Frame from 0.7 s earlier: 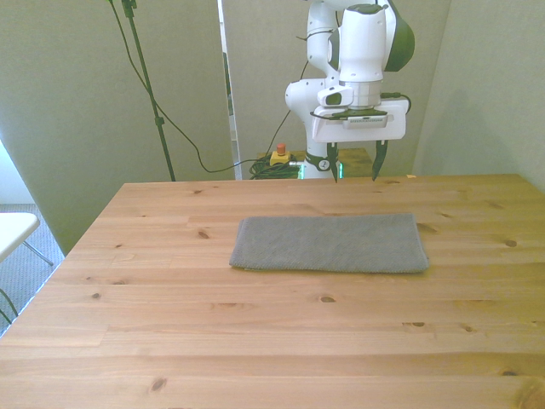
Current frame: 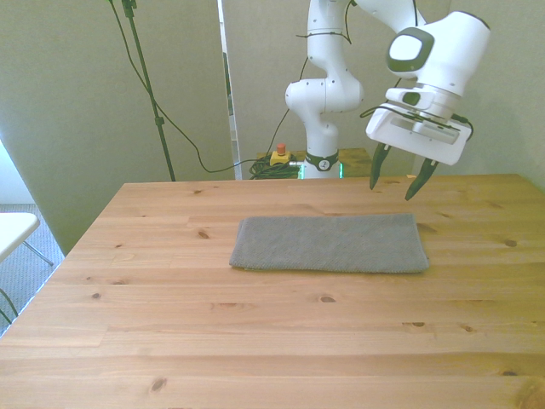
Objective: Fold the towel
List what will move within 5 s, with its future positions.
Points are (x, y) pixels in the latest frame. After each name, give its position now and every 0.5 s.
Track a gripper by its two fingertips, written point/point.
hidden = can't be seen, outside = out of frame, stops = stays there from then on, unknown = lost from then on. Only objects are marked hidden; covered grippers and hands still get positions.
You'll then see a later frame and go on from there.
gray towel: (330, 244) (330, 244) (330, 244) (330, 244) (330, 244) (330, 244) (330, 244) (330, 243) (322, 239) (306, 232) (289, 229)
gripper: (372, 185)/(405, 195) (413, 197)/(438, 217) (424, 219)/(446, 238) (409, 225)/(432, 246) (388, 225)/(412, 244) (387, 226)/(413, 244) (394, 233)/(410, 243) (396, 236)/(402, 239) (401, 219)/(401, 219) (347, 179)/(347, 179) (283, 185)/(283, 185)

